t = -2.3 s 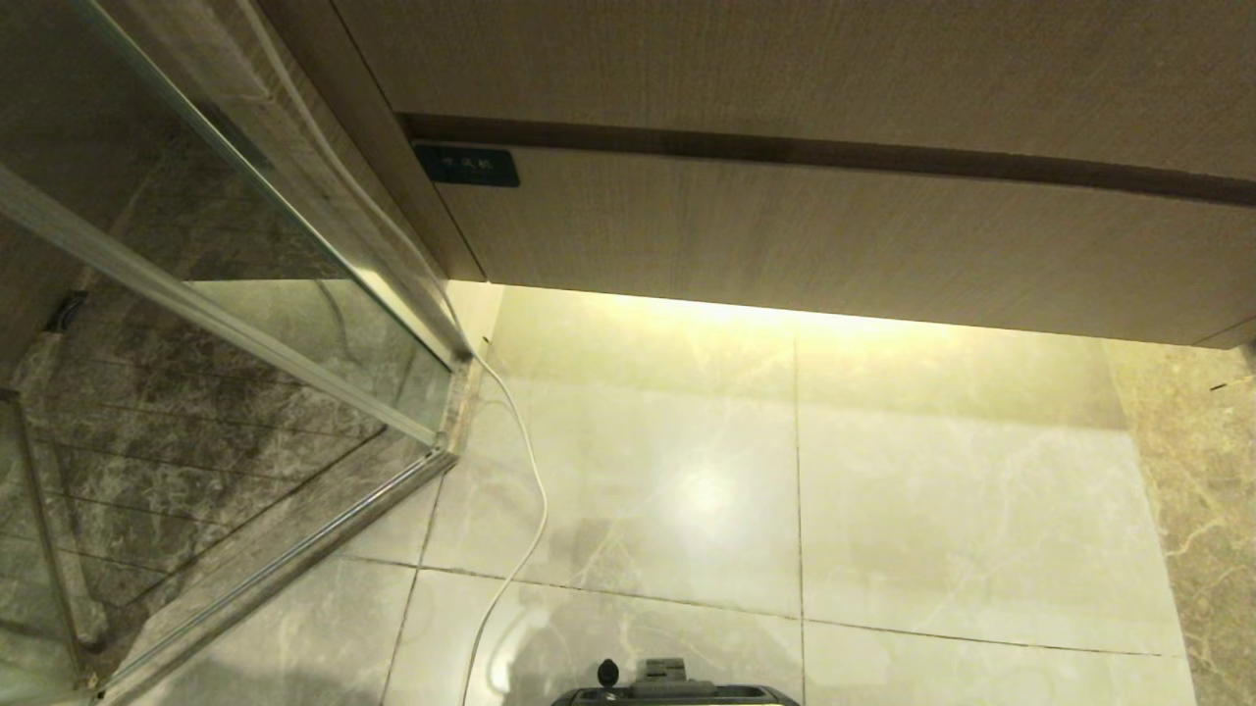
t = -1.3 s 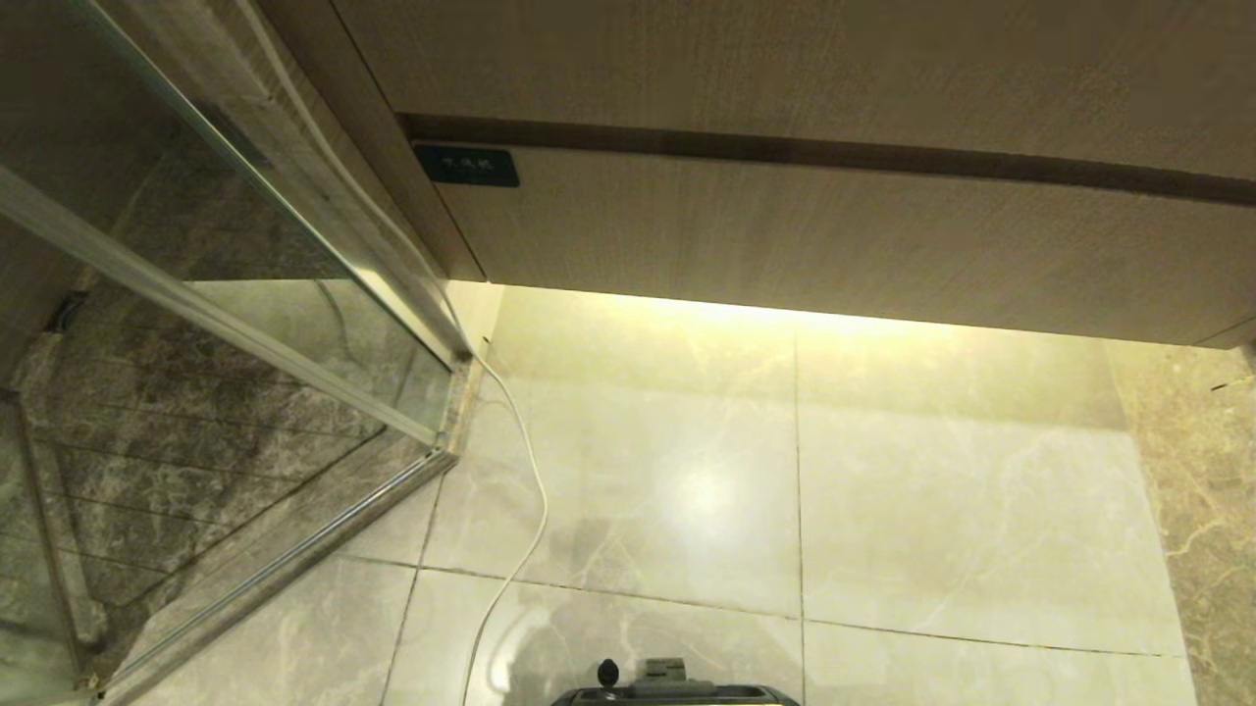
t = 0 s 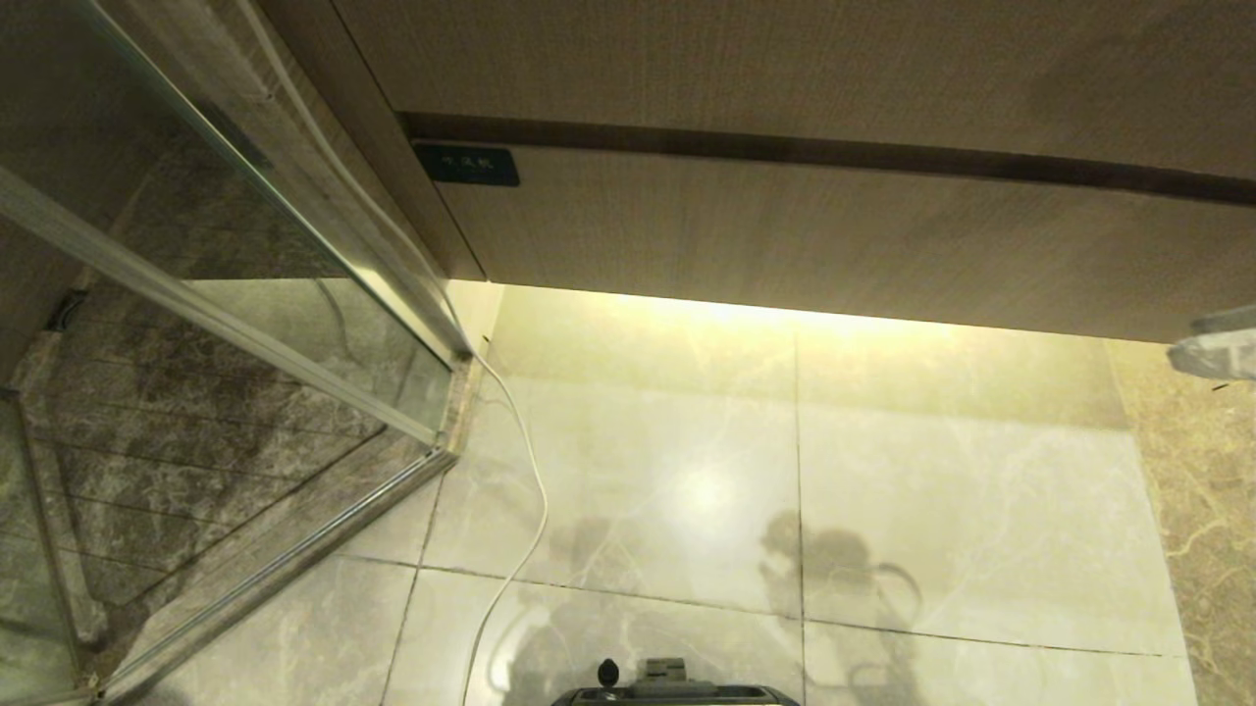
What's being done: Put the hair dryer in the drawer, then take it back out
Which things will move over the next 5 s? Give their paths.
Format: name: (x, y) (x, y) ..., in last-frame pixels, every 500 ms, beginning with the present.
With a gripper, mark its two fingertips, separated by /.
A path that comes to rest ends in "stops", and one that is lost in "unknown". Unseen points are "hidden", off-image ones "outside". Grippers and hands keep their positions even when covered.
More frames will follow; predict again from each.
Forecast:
wooden drawer: (834, 239) (834, 239) (834, 239) (834, 239) (834, 239) (834, 239) (834, 239) (834, 239) (834, 242) (832, 266) (824, 303)
robot's right gripper: (1171, 347)/(1193, 320) (1014, 337)/(1071, 260) (1003, 310)/(1061, 196) (977, 304)/(1033, 186) (960, 290)/(1014, 171) (932, 260)/(984, 149) (918, 261)/(966, 159) (911, 263)/(958, 165) (913, 300)/(952, 207) (930, 336)/(969, 249) (948, 376)/(983, 290)

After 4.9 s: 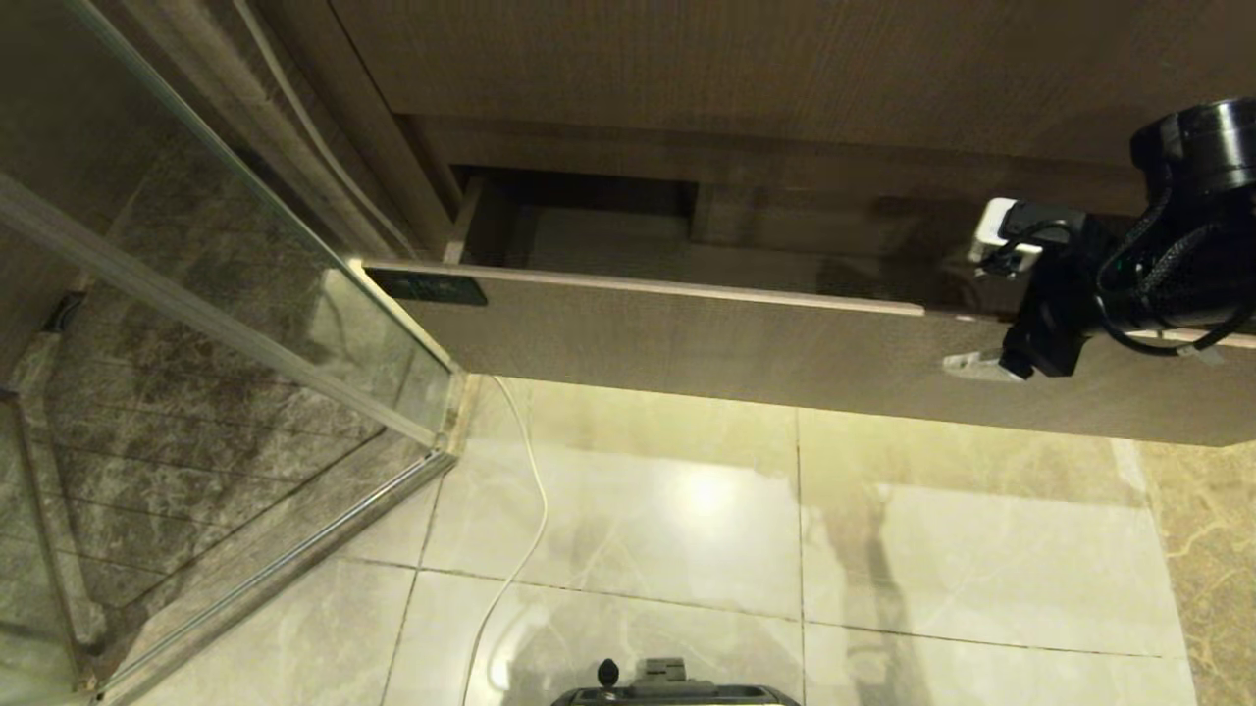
wooden drawer: (824, 300) (824, 309) (820, 332) (810, 380) (805, 410) (805, 416) stops
robot's right gripper: (942, 365)/(979, 278) (985, 409)/(1019, 318) (1067, 487)/(1103, 383) (1119, 513)/(1192, 420) (1244, 567)/outside outside outside outside outside stops

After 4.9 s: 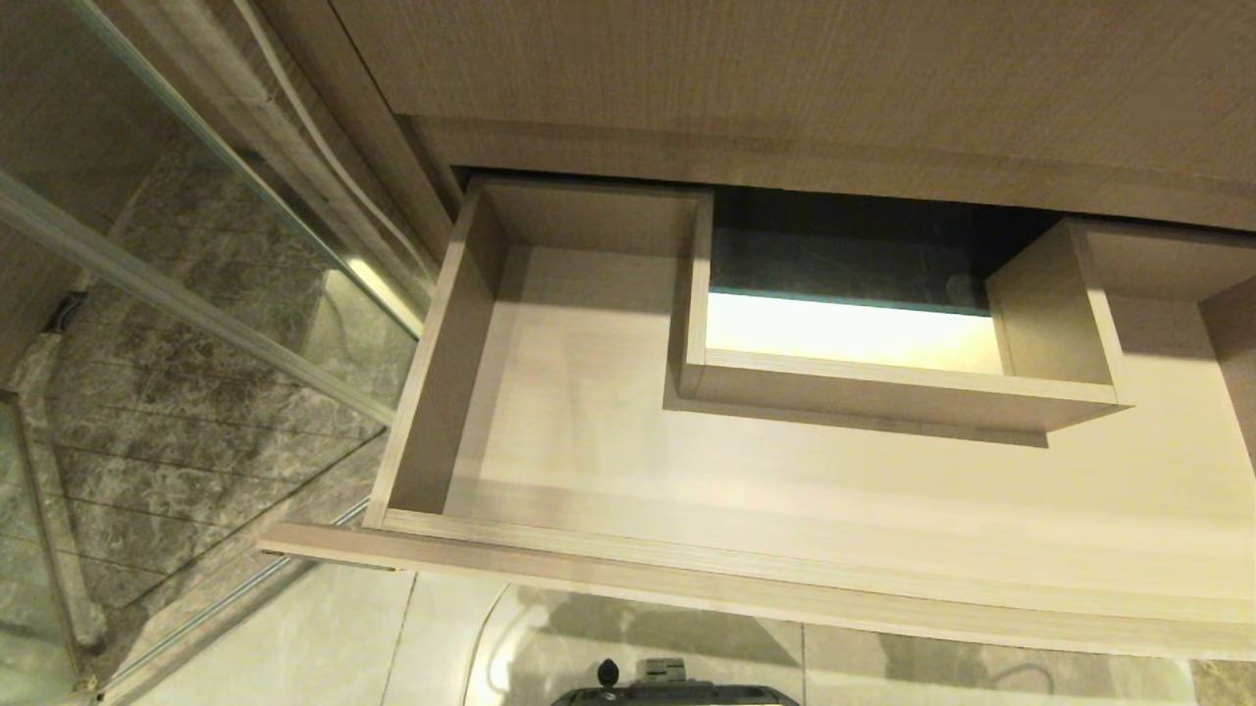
wooden drawer: (805, 420) (805, 420) (805, 420) (805, 420) (805, 420) (805, 420) (805, 420) (813, 428) (831, 442) (835, 455) (826, 464)

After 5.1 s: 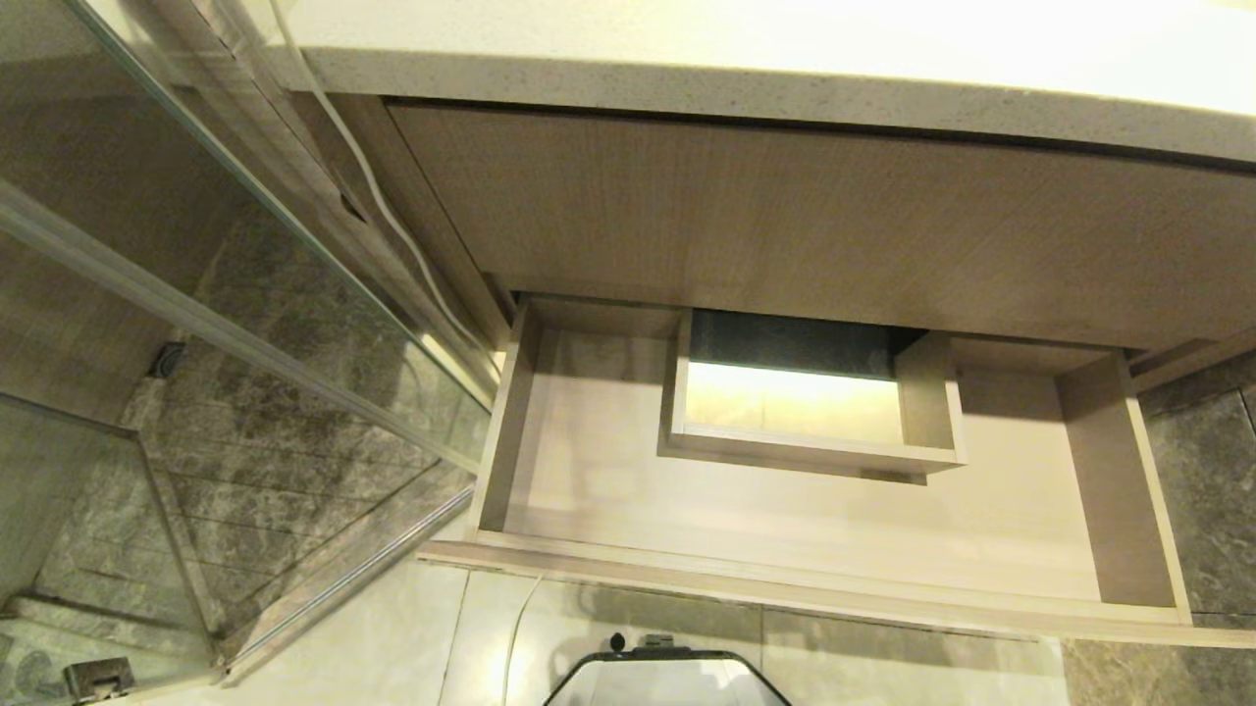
wooden drawer: (824, 467) (867, 507) (891, 524) (850, 509) (801, 496) (727, 488) (654, 480) (624, 480) (624, 505) (625, 546) (628, 581)
white hair dryer: hidden hidden hidden hidden hidden hidden (869, 33) (870, 36) (880, 57) (899, 97) (922, 148)

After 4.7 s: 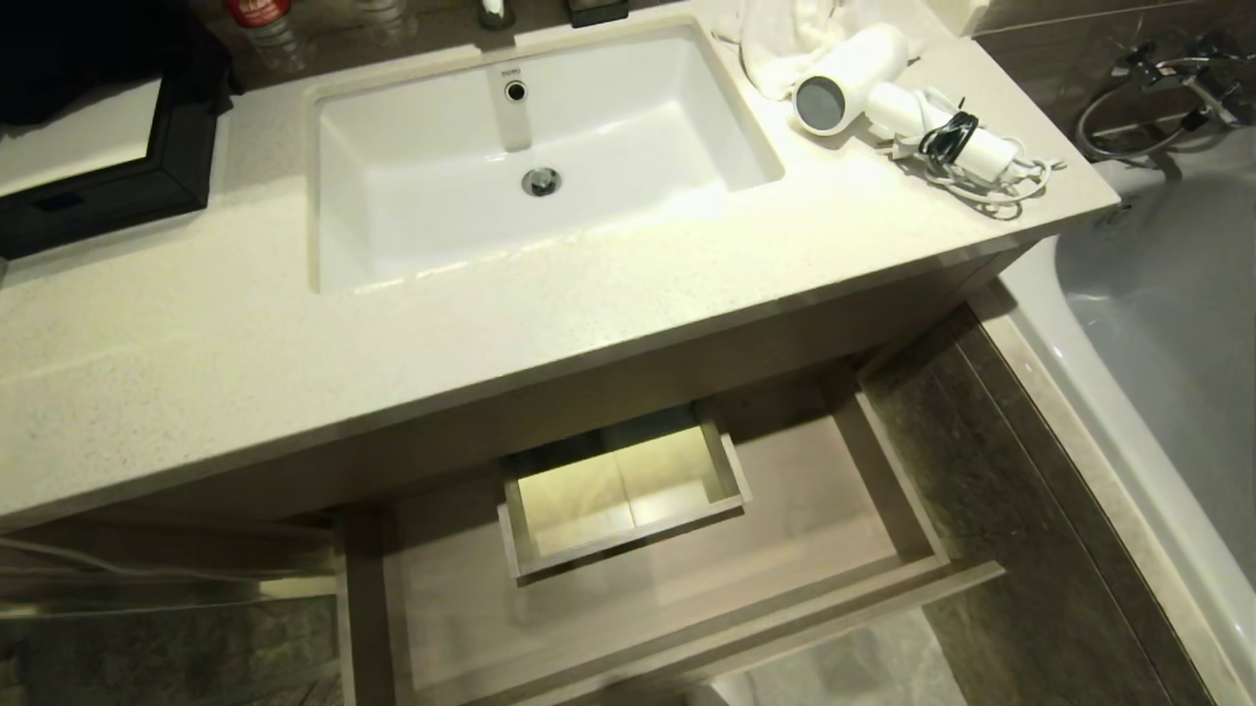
wooden drawer: (626, 565) (630, 596) (632, 629) stops
white hair dryer: (909, 118) (934, 175) (955, 232) stops
robot's right gripper: outside outside outside outside outside outside (1242, 468)/outside (1142, 415)/(1181, 333) (1094, 375)/(1133, 298) (1047, 342)/(1081, 262) (1036, 333)/(1070, 250)

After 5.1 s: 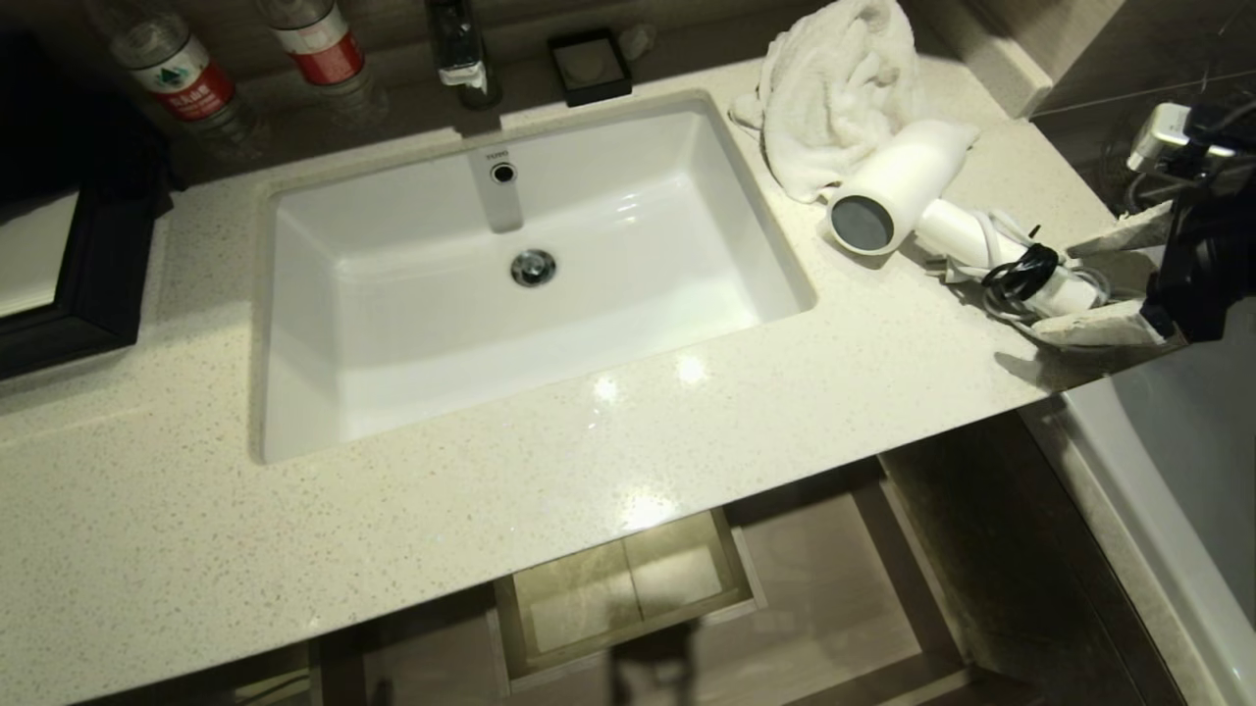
wooden drawer: (632, 637) (632, 637) (632, 637) (632, 637) (632, 637) (632, 637) (632, 637) (632, 635) (630, 600) (626, 568) (624, 527)
white hair dryer: (960, 239) (960, 239) (960, 239) (960, 239) (958, 236) (976, 224) (1034, 220) (1116, 193) (1192, 202) (1248, 204) (1250, 202)
robot's right gripper: (1034, 332)/(1068, 250) (1009, 318)/(1044, 243) (1005, 325)/(1040, 252) (1005, 320)/(1034, 268) (1005, 308)/(1022, 278) (1030, 291)/(1051, 267) (1096, 295)/(1124, 272) (1184, 288)/(1222, 263) outside outside outside

